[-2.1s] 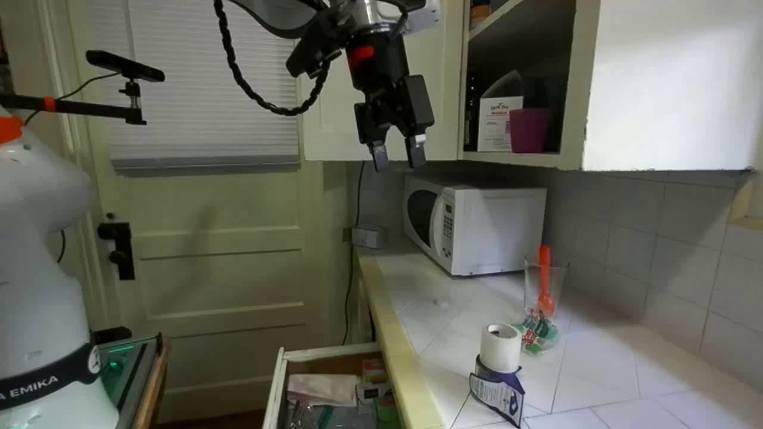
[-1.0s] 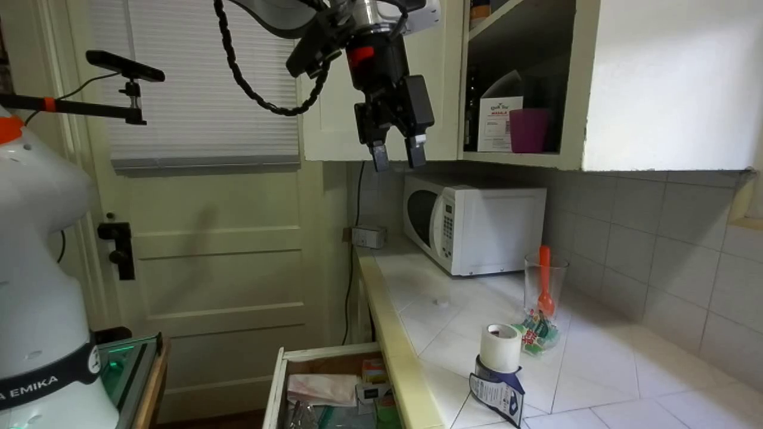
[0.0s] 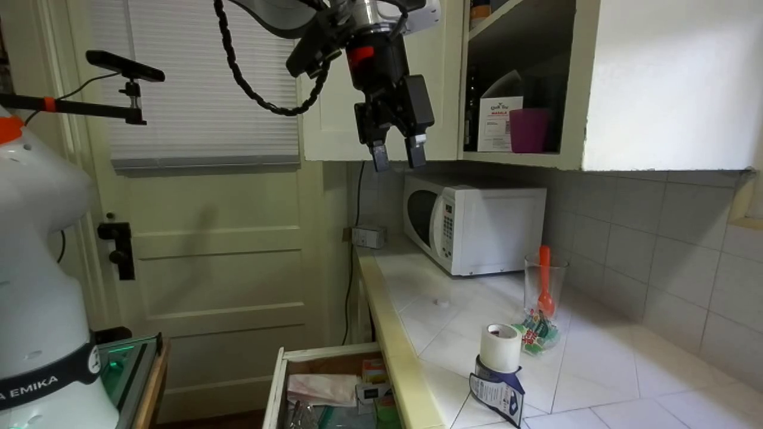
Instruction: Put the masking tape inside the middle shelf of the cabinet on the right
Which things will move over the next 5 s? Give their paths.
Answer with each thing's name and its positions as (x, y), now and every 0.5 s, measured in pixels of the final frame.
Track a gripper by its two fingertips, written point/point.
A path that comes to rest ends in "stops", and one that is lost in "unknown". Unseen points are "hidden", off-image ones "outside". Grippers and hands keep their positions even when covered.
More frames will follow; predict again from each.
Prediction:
gripper: (418, 168)/(385, 172) (418, 168)/(385, 172) (418, 168)/(385, 172) (418, 168)/(385, 172) (419, 168)/(389, 171) (429, 190)/(417, 184) (434, 245)/(418, 229) (438, 264)/(419, 243) (468, 286)/(437, 271) (491, 323)/(457, 305) (512, 328)/(476, 311)

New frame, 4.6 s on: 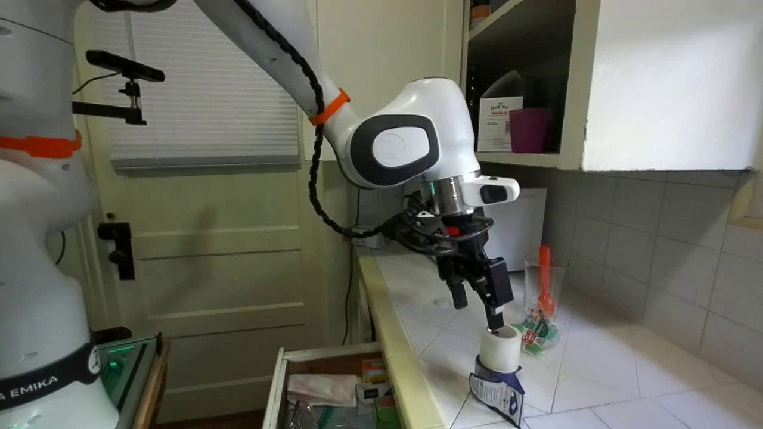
gripper: (496, 327)/(462, 308) (515, 327)/(478, 310) (517, 323)/(481, 308) (515, 324)/(479, 308) (510, 326)/(474, 311) (505, 328)/(470, 312) (504, 331)/(470, 315) (496, 330)/(464, 314) (491, 335)/(462, 319) (484, 334)/(474, 329) (482, 334)/(476, 331)

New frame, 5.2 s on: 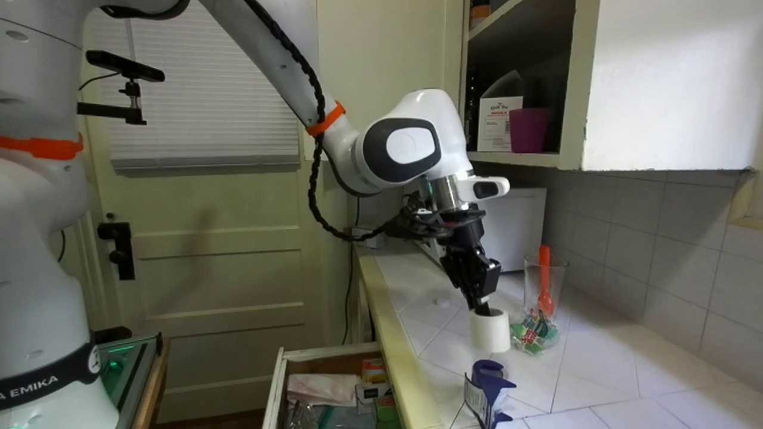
white masking tape roll: (490, 331) (480, 234) (483, 161) (494, 133) (491, 103) (481, 62) (470, 22) (465, 0) hidden hidden hidden
gripper: (484, 317)/(479, 315) (463, 222)/(457, 222) (477, 149)/(472, 153) (486, 141)/(481, 146) (476, 101)/(473, 107) (461, 68)/(460, 76) (461, 52)/(460, 60) outside outside outside outside

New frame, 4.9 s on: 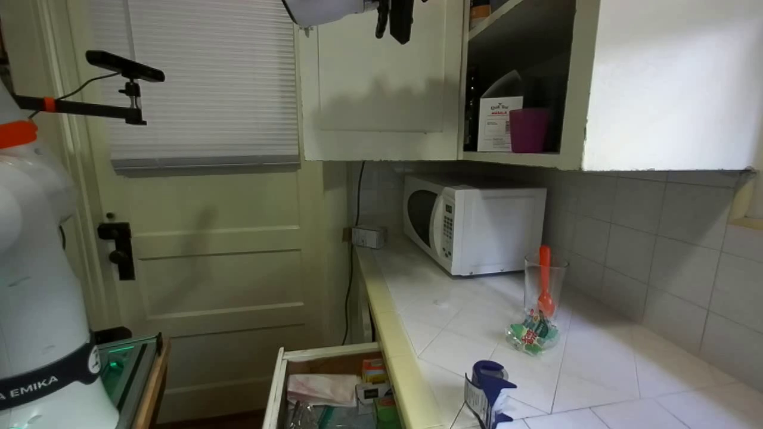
gripper: outside outside outside outside outside outside outside outside outside/(500, 7) outside/(500, 8) outside

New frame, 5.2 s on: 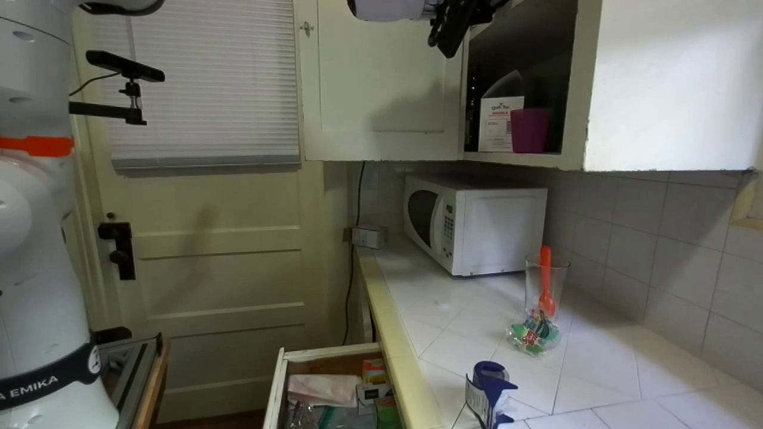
gripper: outside outside outside outside outside outside outside outside/(508, 5) stops

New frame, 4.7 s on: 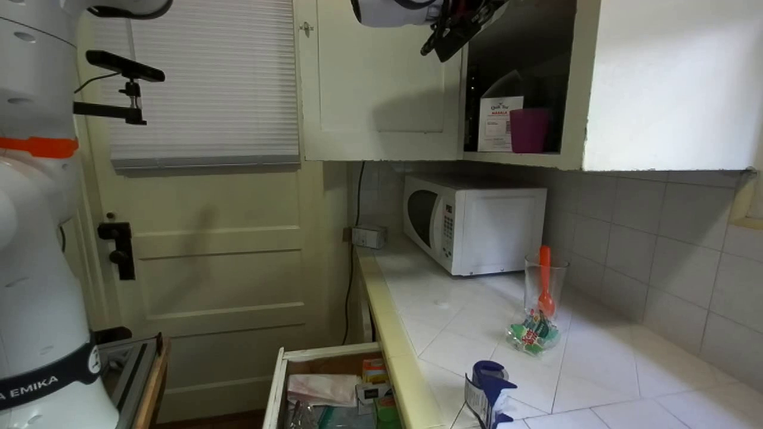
gripper: outside/(505, 6) outside/(503, 5) outside/(497, 5) outside/(496, 14) outside outside outside outside outside outside outside

